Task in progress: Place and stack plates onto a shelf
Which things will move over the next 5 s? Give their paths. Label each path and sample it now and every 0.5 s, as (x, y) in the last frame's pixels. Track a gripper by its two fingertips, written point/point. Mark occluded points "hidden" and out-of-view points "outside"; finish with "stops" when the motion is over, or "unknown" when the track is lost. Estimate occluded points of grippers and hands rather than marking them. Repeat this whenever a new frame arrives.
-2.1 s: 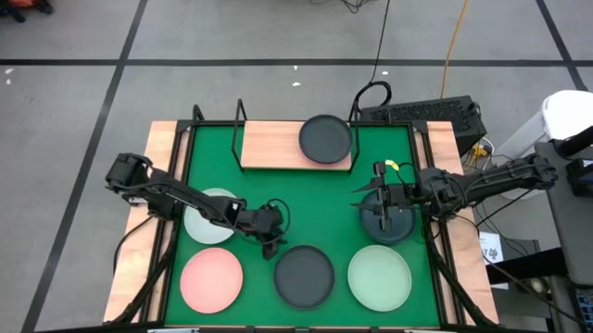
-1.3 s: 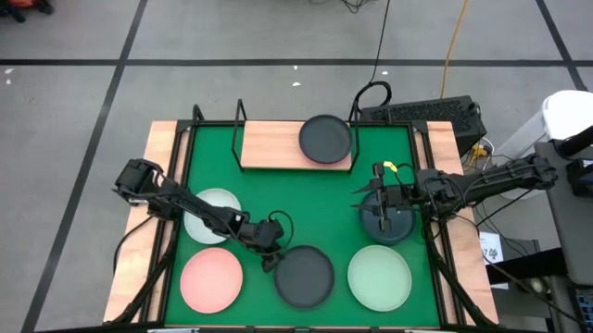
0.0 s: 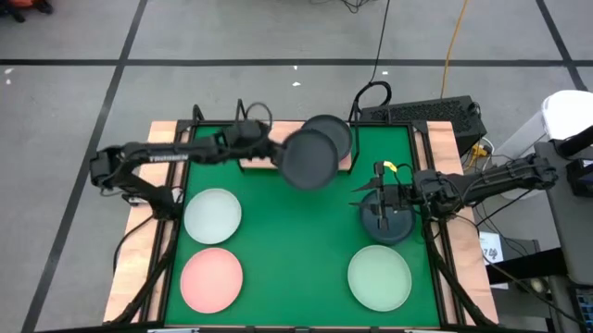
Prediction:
dark gray plate: (309, 159) (314, 136) (324, 131) (326, 134) stops
robot's left gripper: (287, 146)/(287, 147) (289, 114)/(289, 115) (305, 117)/(306, 118) (305, 118)/(306, 119) (305, 117)/(307, 119) (302, 110)/(306, 113) (279, 100)/(283, 106) (268, 152)/(271, 159) (264, 170)/(266, 177) stops
robot's right gripper: (350, 202)/(350, 192) (350, 200)/(350, 190) (350, 200)/(350, 190) (350, 200)/(350, 190) (350, 200)/(350, 190) (350, 200)/(350, 190) (350, 198)/(350, 189) (349, 196)/(350, 187) (357, 214)/(357, 206) (363, 225)/(364, 218) (361, 228)/(363, 221)

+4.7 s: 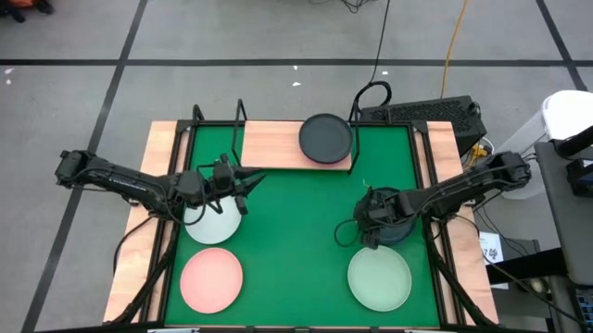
dark blue plate: (386, 217) (386, 217) (385, 217) (383, 217) (375, 200) (359, 201) (321, 170) (288, 124) (276, 133) stops
robot's left gripper: (263, 169)/(266, 176) (263, 170)/(266, 176) (263, 170)/(266, 177) (263, 171)/(266, 177) (263, 171)/(266, 177) (263, 171)/(266, 177) (263, 167)/(266, 174) (252, 140)/(256, 147) (247, 130)/(252, 137) stops
robot's right gripper: (361, 228)/(363, 220) (360, 227)/(362, 221) (357, 231)/(360, 224) (357, 233)/(359, 226) (361, 229)/(362, 227) (354, 223)/(354, 223) (321, 196)/(321, 196) (288, 153)/(288, 153) (271, 158)/(271, 158) stops

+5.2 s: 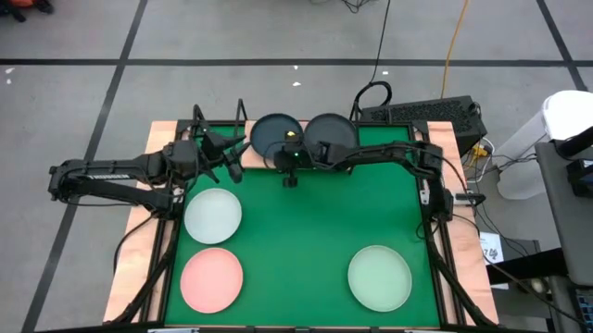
white plate: (212, 216) (212, 216) (212, 216) (212, 216) (212, 216) (213, 210) (214, 203) (220, 178) (231, 139) (253, 111) (272, 104)
robot's left gripper: (247, 136)/(251, 142) (238, 165)/(242, 170) (234, 182)/(238, 186) (234, 203)/(239, 206) (238, 216)/(243, 219) (235, 221)/(240, 225) (238, 220)/(238, 220) (232, 195)/(233, 196) (250, 163)/(250, 163) (268, 138)/(268, 138) (283, 131)/(283, 131)
robot's right gripper: (273, 161)/(274, 157) (297, 184)/(297, 178) (331, 199)/(331, 192) stops

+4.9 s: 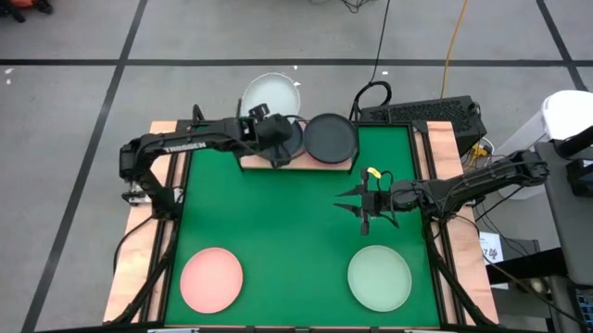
white plate: (271, 102) (279, 113) (278, 122) (277, 132) stops
robot's left gripper: (281, 131)/(281, 131) (285, 137)/(285, 137) (282, 148)/(284, 152) (285, 148)/(288, 155) (291, 170)/(292, 179) (276, 190)/(277, 199) (272, 185)/(273, 194) (272, 186)/(273, 194) stops
robot's right gripper: (334, 203)/(334, 196) (335, 199)/(335, 193) (335, 199)/(335, 193) (335, 199)/(335, 193) (335, 200)/(335, 194) (338, 200)/(339, 194) (340, 209)/(340, 203) (352, 226)/(352, 221) (370, 247)/(369, 242) (374, 250)/(373, 245) (364, 247)/(364, 247)

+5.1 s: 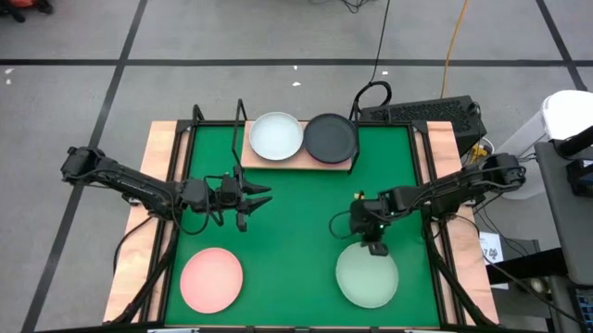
light green plate: (367, 275) (314, 225) (274, 151) (273, 134) (276, 136) stops
robot's left gripper: (272, 190)/(273, 198) (272, 188)/(273, 196) (271, 187)/(272, 195) (269, 187)/(270, 196) (269, 188)/(270, 197) (269, 189)/(270, 197) (268, 201)/(269, 208) (248, 217)/(250, 223) (226, 235)/(228, 241) (223, 244)/(223, 251) (224, 247)/(223, 254)
robot's right gripper: (361, 246)/(361, 246) (313, 193)/(313, 193) (291, 124)/(291, 124) (289, 114)/(289, 114) (294, 114)/(294, 114) (294, 116)/(297, 112) (301, 133)/(304, 123) (330, 188)/(330, 177) (335, 197)/(334, 186) stops

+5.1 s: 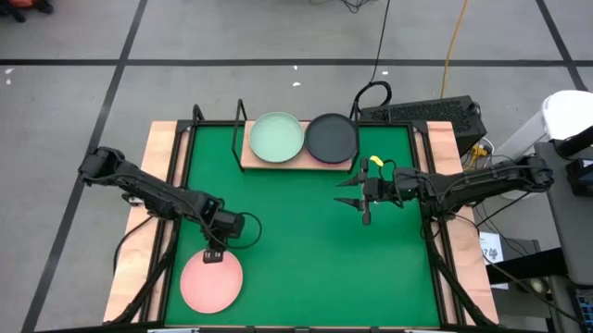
pink plate: (211, 280) (211, 281) (215, 281) (222, 277) (239, 260) (256, 244) (269, 216) (274, 173) (277, 144) (276, 129) (276, 120)
robot's left gripper: (223, 247)/(222, 253) (220, 252)/(219, 259) (219, 254)/(219, 255) (223, 251)/(223, 251) (235, 245)/(235, 245) (255, 229)/(255, 230) (263, 191)/(263, 191) (265, 143)/(265, 143) (262, 120)/(262, 121) (259, 108)/(259, 109) (257, 98)/(258, 98)
robot's right gripper: (335, 198)/(335, 186) (335, 198)/(335, 187) (335, 198)/(335, 187) (335, 198)/(335, 187) (335, 198)/(335, 188) (335, 199)/(335, 188) (335, 199)/(335, 188) (335, 194)/(335, 183) (335, 185)/(337, 174) (335, 180)/(338, 169) (335, 173)/(338, 162)

